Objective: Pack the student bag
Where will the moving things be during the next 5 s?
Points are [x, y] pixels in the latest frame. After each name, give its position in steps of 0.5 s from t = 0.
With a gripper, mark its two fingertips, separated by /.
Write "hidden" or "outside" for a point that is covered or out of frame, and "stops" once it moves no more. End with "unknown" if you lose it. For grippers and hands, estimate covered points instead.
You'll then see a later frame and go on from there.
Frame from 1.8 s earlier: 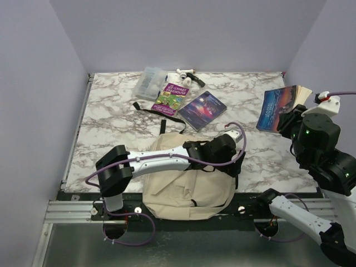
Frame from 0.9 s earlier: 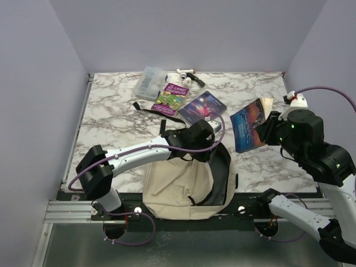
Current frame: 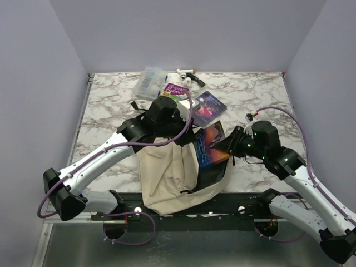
beige backpack: [184, 172] [181, 164] [182, 165] [181, 167] [178, 167] [174, 168] [174, 168] [174, 168] [174, 168] [173, 170] [176, 171]
blue and orange paperback book: [211, 146] [201, 142] hidden hidden hidden [183, 156] [183, 156] hidden [181, 159] hidden hidden
robot's left gripper: [196, 139]/[196, 139] [199, 127]/[199, 127] [205, 131]/[205, 131] [196, 132]/[196, 132] [194, 131]/[194, 131] [190, 132]/[190, 132] [190, 133]/[190, 133] [193, 133]/[193, 133] [194, 135]/[194, 135] [198, 138]/[198, 138] [203, 149]/[203, 149]
robot's right gripper: [215, 146]/[218, 147] [196, 144]/[198, 146] [182, 157]/[184, 158] [191, 155]/[193, 156] [174, 158]/[183, 160] [177, 153]/[187, 153] [185, 157]/[196, 157] [177, 164]/[183, 165] [184, 155]/[195, 156] [187, 160]/[193, 163] [220, 130]/[234, 135]

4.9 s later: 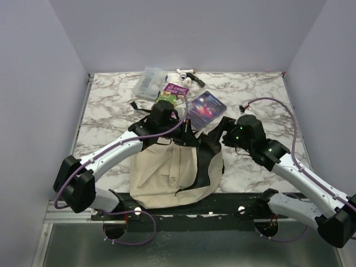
dark purple galaxy-cover book: [202, 111] [202, 111] [202, 111] [202, 111] [202, 111] [204, 111] [205, 112] [207, 116] [208, 132] [207, 132] [205, 129]
robot's left gripper: [200, 144]/[200, 144] [204, 156]/[213, 159] [163, 114]/[176, 110] [180, 115]/[191, 108] [187, 115]/[200, 107] [186, 120]/[198, 112] [185, 121]/[196, 115] [192, 118]/[203, 112] [194, 145]/[207, 140] [190, 139]/[205, 134] [183, 131]/[198, 130]
robot's right gripper: [210, 133]/[223, 136] [210, 123]/[220, 127] [202, 147]/[208, 150] [218, 101]/[226, 109] [220, 99]/[228, 105] [218, 102]/[223, 106] [221, 107]/[225, 111] [222, 111]/[226, 116] [222, 115]/[229, 124] [222, 129]/[226, 141] [210, 133]/[211, 139]

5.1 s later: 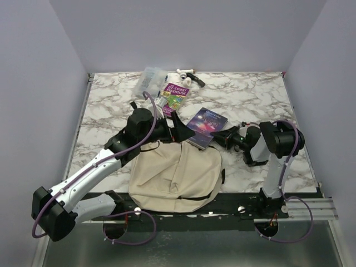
dark purple galaxy-cover book: [205, 128] [205, 109] [193, 111] [190, 115] [189, 128] [188, 141] [197, 141] [217, 107] [269, 115] [272, 127] [239, 142]
robot's left gripper: [181, 134]/[195, 133] [179, 133]/[189, 126] [186, 123]/[191, 116] [183, 126]/[183, 125] [167, 128]/[168, 128] [172, 146]/[172, 146] [180, 146]/[180, 146] [180, 144]/[186, 142] [213, 160]/[227, 166] [213, 164]/[213, 165] [195, 144]/[195, 144]
robot's right gripper: [211, 134]/[211, 135] [213, 119]/[213, 119] [201, 120]/[200, 121] [200, 124]/[199, 127] [202, 133]/[211, 135] [206, 136]/[207, 137] [209, 149]/[208, 150] [227, 116]/[229, 117] [274, 127]/[277, 128] [273, 135]/[276, 136] [242, 148]/[245, 149]

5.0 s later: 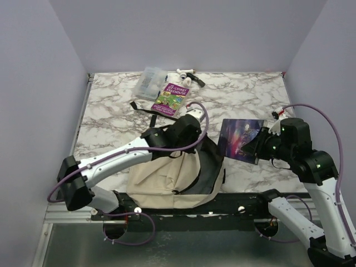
dark purple galaxy-cover book: [241, 141] [217, 156] [212, 164] [192, 166] [187, 166] [182, 167] [179, 168] hidden hidden hidden hidden
robot's left gripper: [196, 145]/[196, 145] [185, 139]/[185, 139] [189, 140]/[189, 140] [192, 142]/[192, 142] [194, 143]/[194, 143] [195, 144]/[195, 144] [194, 145]/[194, 145] [194, 146]/[194, 146] [195, 147]/[195, 147] [196, 154]/[205, 158] [169, 131]/[183, 130]
robot's right gripper: [244, 148]/[246, 148] [225, 163]/[227, 164] [221, 170]/[223, 171] [197, 172]/[198, 173] [192, 167]/[202, 168] [183, 168]/[185, 169] [184, 169]/[194, 172] [182, 171]/[188, 172] [195, 161]/[207, 163] [214, 132]/[231, 136] [195, 111]/[210, 116]

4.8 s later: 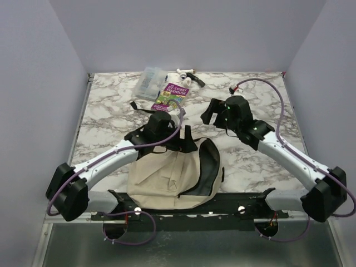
magenta and green Treehouse book: [170, 100] [170, 100] [170, 100] [173, 100] [179, 102] [194, 105] [195, 105] [196, 107] [198, 110] [198, 109] [196, 114]
robot's left gripper: [184, 145]/[197, 148] [144, 118]/[157, 109] [142, 102]/[150, 91] [149, 99]/[154, 88] [153, 100]/[158, 90] [171, 103]/[179, 96] [176, 112]/[187, 106] [175, 115]/[186, 109] [177, 115]/[187, 109] [180, 118]/[190, 110] [189, 114]/[191, 113]
robot's right gripper: [202, 116]/[218, 119] [182, 105]/[194, 110] [175, 107]/[182, 112] [178, 108]/[178, 108] [192, 108]/[192, 108] [205, 111]/[214, 115] [204, 116]/[208, 117] [206, 118]/[206, 118] [208, 119]/[208, 119] [209, 115]/[209, 115] [209, 117]/[209, 117]

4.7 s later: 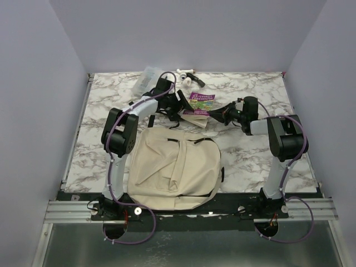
magenta and green Treehouse book: [199, 109] [195, 117] [191, 125] [188, 134] [192, 150] [194, 152] [228, 142] [263, 132] [269, 134] [239, 150] [214, 162]
robot's left gripper: [183, 118]/[193, 110] [189, 113]/[191, 111] [178, 106]/[181, 106] [169, 142]/[171, 143] [168, 154]/[170, 156] [169, 150]/[172, 154] [177, 147]/[190, 150] [211, 155]/[226, 161] [212, 157]/[213, 158] [198, 145]/[198, 145] [193, 144]/[193, 144]
robot's right gripper: [208, 114]/[208, 114] [210, 118]/[212, 123] [216, 108]/[227, 111] [204, 96]/[209, 91] [194, 143]/[194, 137] [201, 148]/[201, 147] [248, 125]/[252, 127] [276, 126]/[280, 128] [272, 135]/[276, 137] [242, 151]/[245, 152] [216, 163]/[218, 164]

